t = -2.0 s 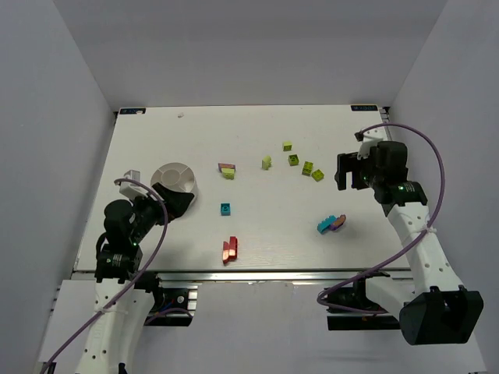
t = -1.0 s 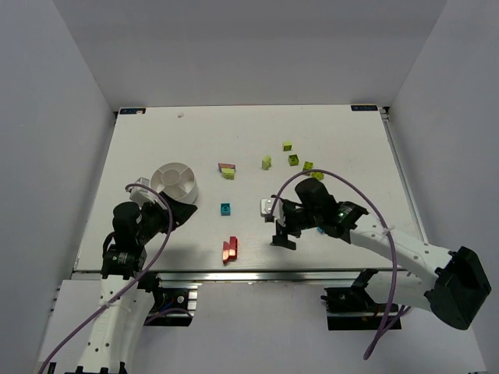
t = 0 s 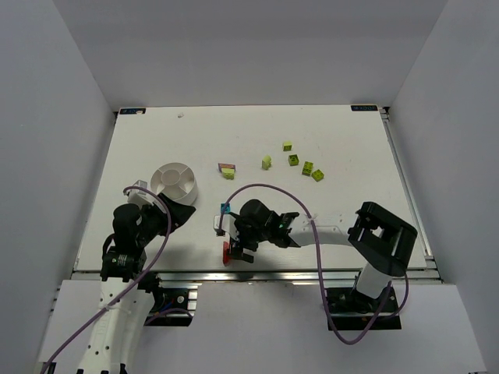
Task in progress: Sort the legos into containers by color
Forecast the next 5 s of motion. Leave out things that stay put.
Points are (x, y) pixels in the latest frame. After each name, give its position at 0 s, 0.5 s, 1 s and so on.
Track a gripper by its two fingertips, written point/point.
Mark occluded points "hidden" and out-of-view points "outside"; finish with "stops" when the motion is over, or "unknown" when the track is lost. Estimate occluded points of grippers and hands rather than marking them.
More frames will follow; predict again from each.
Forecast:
small red lego: (226, 252) (226, 252) (228, 250) (256, 207) (263, 215) (263, 217) (262, 217) (262, 216) (262, 214) (258, 212) (226, 195)
long red lego: (233, 248) hidden (234, 246) (262, 203) (270, 211) (269, 213) (269, 211) (269, 211) (270, 208) (270, 207) (274, 204)
robot's left gripper: (181, 215)/(194, 207) (181, 215)/(194, 207) (188, 211)/(198, 203) (225, 207)/(236, 203) (251, 196)/(261, 195) (256, 200)/(265, 200) (259, 201)/(267, 201) (260, 201)/(268, 200) (261, 203)/(269, 203) (263, 203)/(269, 202) (224, 185)/(229, 183)
robot's right gripper: (233, 257)/(234, 233) (230, 257)/(230, 236) (231, 255)/(229, 235) (258, 211)/(262, 190) (268, 218)/(271, 196) (267, 220)/(269, 199) (266, 220)/(268, 199) (266, 219)/(268, 197) (266, 217)/(268, 196) (266, 217)/(268, 195) (270, 214)/(274, 192)

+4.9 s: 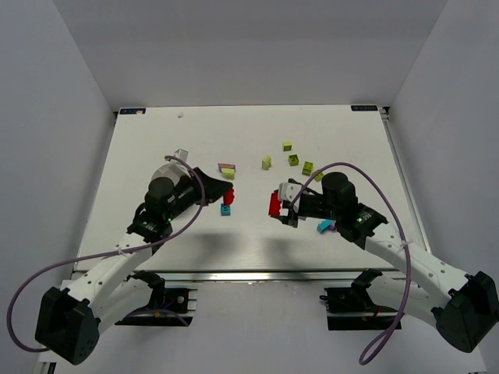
small red lego: (228, 196) (202, 188) (176, 179) (151, 171) (154, 179) (156, 182) (158, 185) (159, 186) hidden (159, 186) (159, 186)
long red lego: (274, 204) (274, 204) (274, 204) (274, 203) (274, 203) (274, 203) (274, 203) (272, 210) (265, 213) (260, 213) (260, 210)
robot's left gripper: (227, 185)/(232, 184) (154, 162)/(164, 157) (128, 165)/(137, 160) (141, 158)/(151, 155) (145, 165)/(154, 163) (146, 168)/(156, 165) (145, 169)/(157, 165) (145, 162)/(153, 160) (204, 185)/(216, 182) (234, 195)/(245, 193) (245, 199)/(256, 197)
robot's right gripper: (270, 214)/(273, 192) (270, 214)/(273, 192) (267, 213)/(271, 192) (269, 213)/(272, 192) (269, 212)/(273, 191) (269, 212)/(273, 191) (269, 212)/(273, 191) (268, 217)/(270, 196) (263, 224)/(261, 202) (257, 224)/(255, 202) (257, 221)/(257, 199)

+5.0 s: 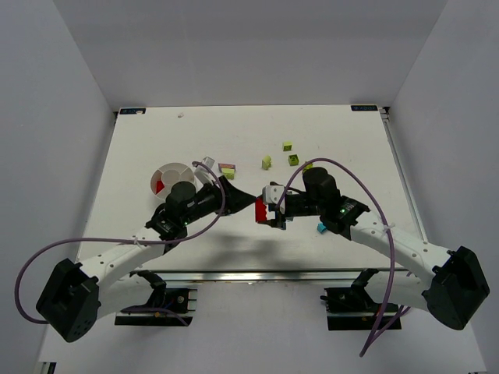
long red lego: (260, 210) (260, 209) (260, 210) (258, 208) (202, 177) (148, 165) (152, 170) (157, 176) stops
robot's left gripper: (246, 199)/(256, 198) (253, 204)/(263, 202) (257, 202)/(265, 202) (259, 203)/(265, 202) (199, 169)/(207, 167) (133, 158)/(142, 153) (135, 161)/(144, 156) (142, 165)/(151, 161) (145, 171)/(154, 167) (143, 173)/(157, 166) (130, 164)/(153, 152)
robot's right gripper: (257, 221)/(257, 199) (256, 220)/(256, 198) (256, 220)/(255, 198) (257, 220)/(256, 197) (267, 208)/(271, 185) (272, 199)/(272, 199) (273, 199)/(273, 199) (273, 199)/(273, 199) (274, 198)/(274, 198) (273, 200)/(274, 197) (275, 203)/(283, 182)

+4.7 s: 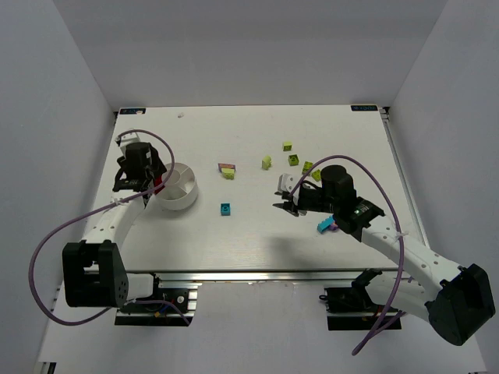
long teal lego: (326, 224) (326, 224) (326, 224) (326, 224) (324, 224) (321, 224) (306, 224) (276, 224) (266, 223) (263, 219) (263, 219)
purple and orange lego: (338, 223) (338, 223) (338, 223) (338, 223) (336, 223) (332, 223) (317, 224) (287, 224) (277, 223) stops
robot's left gripper: (140, 171)/(156, 163) (138, 163)/(161, 151) (174, 189)/(190, 180) (184, 191)/(198, 183) (193, 192)/(207, 184) (209, 195)/(224, 189) (221, 198)/(236, 193) (249, 206)/(264, 205) (257, 212)/(272, 212) (265, 215)/(273, 215) (267, 214)/(274, 214)
robot's right gripper: (273, 203)/(275, 193) (296, 179)/(311, 166) (334, 218)/(340, 197) (338, 232)/(333, 209) (338, 228)/(333, 210) (337, 222)/(336, 214) (326, 225)/(323, 218) (289, 224)/(286, 216) (282, 219)/(279, 211) stops

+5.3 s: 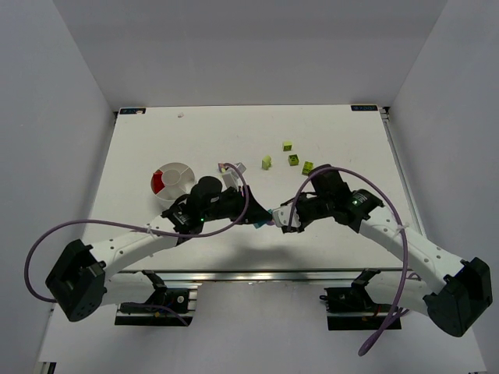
long teal lego: (264, 219) (240, 200) (197, 159) (166, 162) (149, 166) (150, 166) (151, 167) (186, 172) (220, 186) (224, 194) (231, 197)
purple and orange lego: (274, 221) (273, 223) (239, 221) (188, 200) hidden hidden (168, 196) (176, 196) hidden hidden hidden
robot's left gripper: (264, 214)/(271, 215) (240, 196)/(247, 196) (196, 159)/(205, 156) (155, 157)/(165, 153) (144, 165)/(153, 159) (144, 165)/(153, 159) (145, 166)/(154, 160) (184, 170)/(193, 168) (218, 180)/(225, 181) (220, 187)/(227, 190) (228, 191)/(237, 196)
robot's right gripper: (280, 218)/(277, 210) (280, 222)/(277, 215) (252, 221)/(249, 213) (191, 200)/(190, 192) (180, 193)/(180, 186) (179, 196)/(179, 188) (177, 199)/(178, 183) (220, 198)/(222, 172) (261, 181)/(269, 171) (246, 169)/(255, 175) (228, 175)/(238, 181)

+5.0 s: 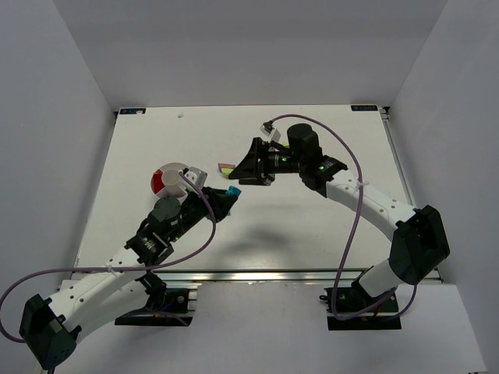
long teal lego: (232, 197) (231, 197) (230, 195) (227, 187) (215, 163) (198, 161) (192, 167) (191, 173) (190, 180) (189, 184) hidden
robot's left gripper: (228, 191)/(236, 195) (228, 189)/(236, 194) (228, 189)/(236, 194) (212, 187)/(228, 193) (178, 195)/(198, 187) (163, 200)/(181, 187) (160, 201)/(179, 187) (160, 201)/(178, 187) (160, 201)/(179, 187) (179, 195)/(187, 191) (212, 201)/(233, 195)
robot's right gripper: (229, 176)/(238, 181) (229, 183)/(236, 187) (228, 190)/(232, 192) (229, 183)/(233, 184) (214, 149)/(218, 148) (193, 162)/(197, 161) (190, 167)/(195, 166) (188, 171)/(192, 170) (186, 172)/(194, 170) (193, 175)/(204, 165) (272, 153)/(274, 149)

